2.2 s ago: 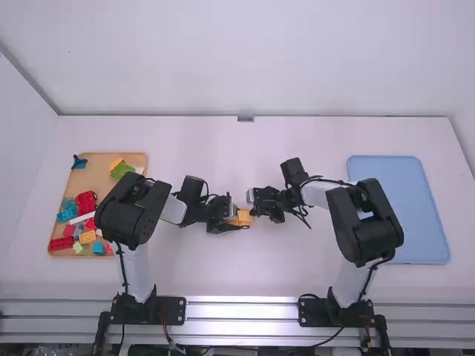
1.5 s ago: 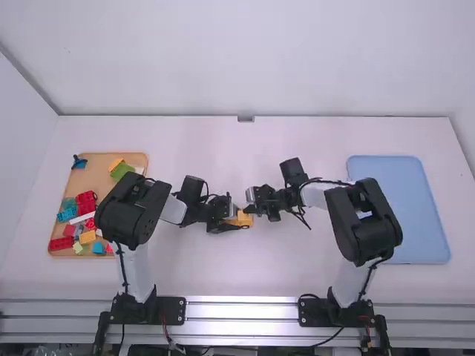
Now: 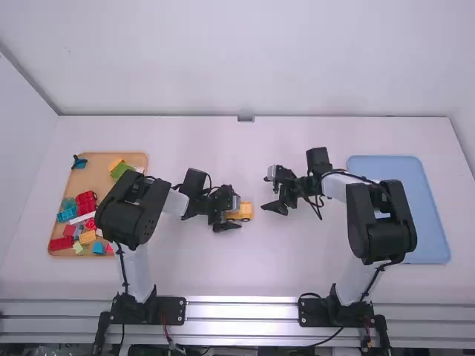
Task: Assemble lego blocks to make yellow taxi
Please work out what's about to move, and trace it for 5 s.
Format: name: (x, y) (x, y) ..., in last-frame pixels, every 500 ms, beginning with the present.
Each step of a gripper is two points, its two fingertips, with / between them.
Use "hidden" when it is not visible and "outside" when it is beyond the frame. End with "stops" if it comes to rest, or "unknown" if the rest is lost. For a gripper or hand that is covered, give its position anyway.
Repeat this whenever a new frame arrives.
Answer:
robot's left gripper: (241, 199)/(241, 226) (229, 187)/(233, 215) (163, 168)/(189, 185) (90, 213)/(119, 193) (80, 233)/(97, 206) (78, 255)/(78, 226) (82, 251)/(82, 222) (80, 250)/(82, 229) (90, 241)/(91, 226) (91, 244)/(92, 227) (94, 246)/(96, 230)
robot's right gripper: (261, 206)/(264, 179) (252, 182)/(256, 155) (243, 181)/(247, 158) (234, 179)/(239, 153) (240, 173)/(247, 147) stops

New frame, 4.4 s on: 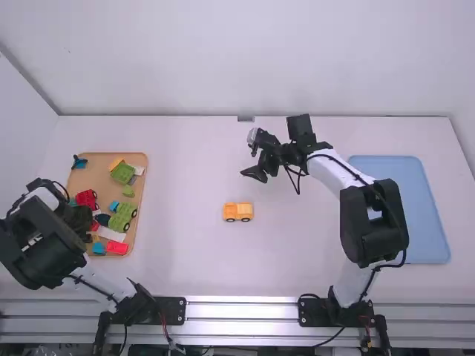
yellow lego brick: (91, 237) (91, 238) (91, 240) (91, 241) hidden hidden hidden hidden hidden (191, 160) (204, 160)
robot's left gripper: (90, 242)/(91, 226) (93, 244)/(95, 228) (93, 247)/(94, 232) (83, 250)/(84, 232) (92, 250)/(92, 239) (97, 253)/(97, 239) (99, 248)/(98, 239) (97, 244)/(98, 239) (86, 211)/(88, 206) (164, 166)/(169, 166) (220, 168)/(224, 170)
robot's right gripper: (242, 172)/(248, 145) (242, 171)/(249, 145) (242, 172)/(249, 145) (242, 172)/(249, 146) (242, 174)/(249, 148) (242, 175)/(249, 148) (242, 176)/(249, 150) (242, 176)/(249, 150) (241, 173)/(250, 148) (234, 165)/(240, 144) (248, 153)/(261, 134)

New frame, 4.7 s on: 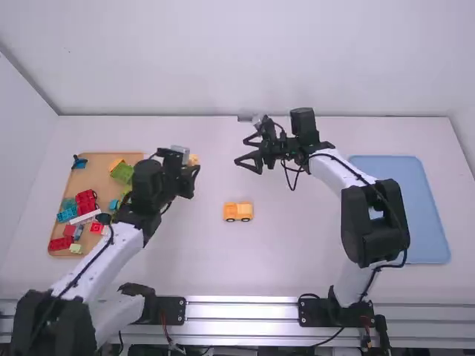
yellow lego brick: (191, 160) (212, 161) (232, 161) (241, 161) (243, 161) (244, 161) (243, 165) (242, 169) (242, 172) (250, 165) (252, 169)
robot's left gripper: (193, 165)/(198, 167) (231, 165)/(236, 168) (238, 162)/(242, 165) (240, 164)/(245, 167) (243, 164)/(247, 167) (234, 161)/(258, 177) (241, 161)/(251, 184) (248, 173)/(251, 190) (247, 171)/(250, 187) (228, 174)/(243, 192) (170, 159)/(197, 163)
robot's right gripper: (236, 161)/(243, 141) (242, 154)/(254, 134) (240, 165)/(250, 150) (239, 164)/(246, 153) (238, 161)/(242, 156) (241, 161)/(244, 156) (244, 168)/(246, 162) (239, 172)/(239, 165) (239, 173)/(239, 165) (245, 161)/(247, 154) (248, 168)/(252, 162)

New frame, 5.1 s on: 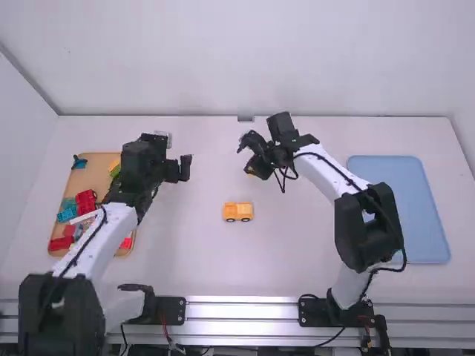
yellow lego brick: (252, 171) (233, 190) (215, 210) hidden (210, 214) stops
robot's left gripper: (159, 152)/(189, 156) (106, 184)/(138, 170) (99, 194)/(129, 176) (109, 188)/(138, 172) (123, 187)/(151, 173) (140, 174)/(169, 168) (183, 186)/(207, 200) (203, 207)/(210, 227) (211, 208)/(210, 226) stops
robot's right gripper: (244, 169)/(249, 163) (209, 188)/(210, 181) (205, 215)/(205, 208) (204, 223)/(202, 197) (198, 198)/(201, 172) (215, 174)/(229, 149) (252, 166)/(273, 140) (264, 170)/(287, 148) stops

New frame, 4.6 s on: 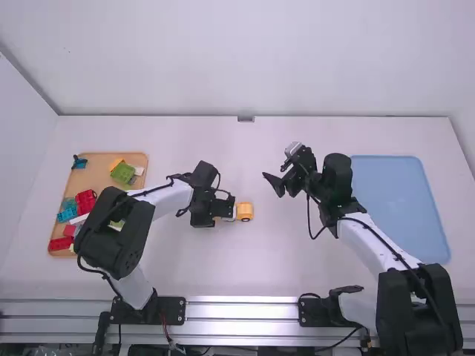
robot's left gripper: (212, 211)/(211, 226) (211, 210)/(210, 224) (211, 210)/(211, 224) (211, 212)/(211, 224) (209, 209)/(214, 217) (201, 209)/(209, 207) (210, 215)/(212, 208) (208, 219)/(207, 211) (207, 228)/(206, 201) (190, 206)/(200, 176) (155, 187)/(181, 168)

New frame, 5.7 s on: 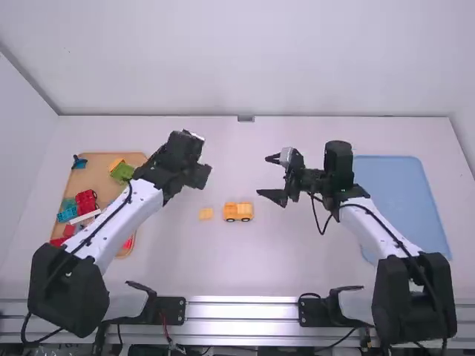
yellow lego brick: (206, 214) (206, 214) (206, 214) (206, 214) (206, 215) (207, 212) (206, 205) (219, 207) (233, 209) stops
robot's left gripper: (171, 158)/(202, 170) (203, 190)/(205, 220) (209, 201)/(211, 227) (208, 208)/(209, 228) (206, 209)/(207, 220) (208, 213)/(208, 221) (208, 202)/(208, 211) (223, 200)/(223, 208) (233, 205)/(233, 214) stops
robot's right gripper: (257, 190)/(265, 159) (249, 192)/(251, 163) (248, 189)/(251, 159) (248, 186)/(253, 157) (248, 187)/(253, 157) (250, 186)/(255, 156) (255, 194)/(260, 165) (243, 220)/(244, 192) (240, 221)/(241, 194) (234, 224)/(235, 197) (235, 219)/(235, 204)

